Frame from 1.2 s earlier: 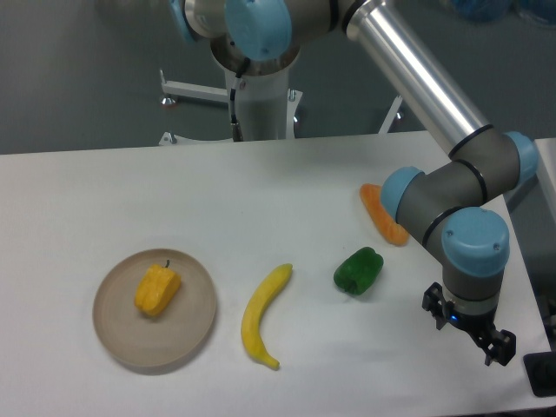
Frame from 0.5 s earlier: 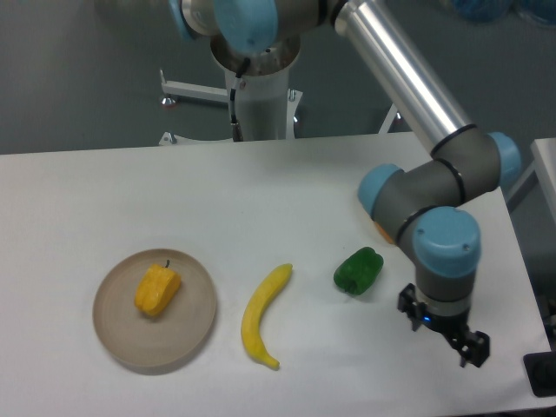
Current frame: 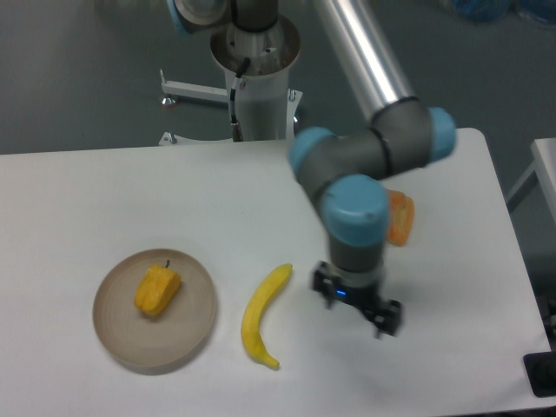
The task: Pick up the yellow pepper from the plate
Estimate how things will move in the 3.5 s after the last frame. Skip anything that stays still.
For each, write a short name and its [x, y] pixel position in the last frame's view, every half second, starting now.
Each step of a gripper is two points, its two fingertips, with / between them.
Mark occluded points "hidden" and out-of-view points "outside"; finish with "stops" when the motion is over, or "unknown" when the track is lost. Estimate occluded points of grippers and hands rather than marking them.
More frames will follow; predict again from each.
yellow pepper: [157, 290] [157, 290] [157, 290] [157, 290] [157, 290] [155, 291] [163, 292] [219, 291]
gripper: [389, 335]/[343, 308] [261, 301]/[215, 284] [202, 289]/[158, 272] [177, 281]/[135, 262] [176, 282]/[136, 263] [165, 282]/[147, 274] [164, 284]/[149, 275] [228, 283]/[212, 274]

